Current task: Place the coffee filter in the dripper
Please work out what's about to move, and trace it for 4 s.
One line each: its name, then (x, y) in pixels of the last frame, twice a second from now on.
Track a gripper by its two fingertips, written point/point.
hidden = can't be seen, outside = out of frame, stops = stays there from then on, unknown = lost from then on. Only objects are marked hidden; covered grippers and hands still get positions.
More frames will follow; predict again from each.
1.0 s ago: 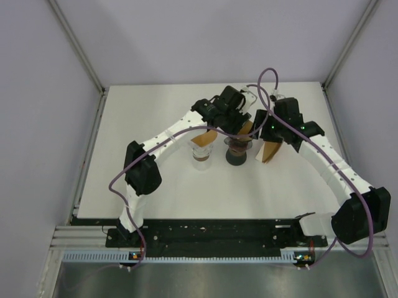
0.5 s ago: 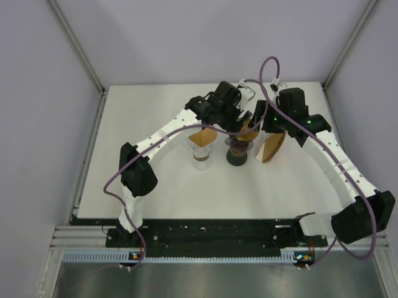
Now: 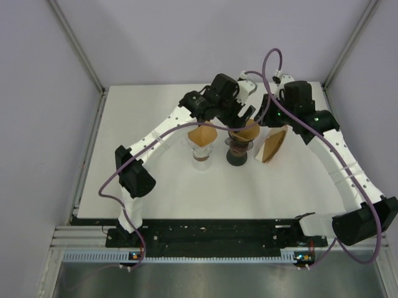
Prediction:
robot's left gripper: (228, 113)/(243, 127) (204, 116)/(206, 118) (198, 142)/(199, 142) (198, 146)/(199, 147) (197, 140)/(201, 143) (196, 133)/(202, 138) (176, 106)/(193, 118) (114, 106)/(139, 107) (116, 141)/(137, 138)
robot's right gripper: (255, 119)/(262, 118) (242, 130)/(242, 130) (240, 135)/(240, 135) (240, 139)/(240, 139) (240, 134)/(240, 134) (240, 131)/(241, 131) (236, 104)/(259, 97) (290, 89)/(317, 94) (283, 135)/(306, 139)

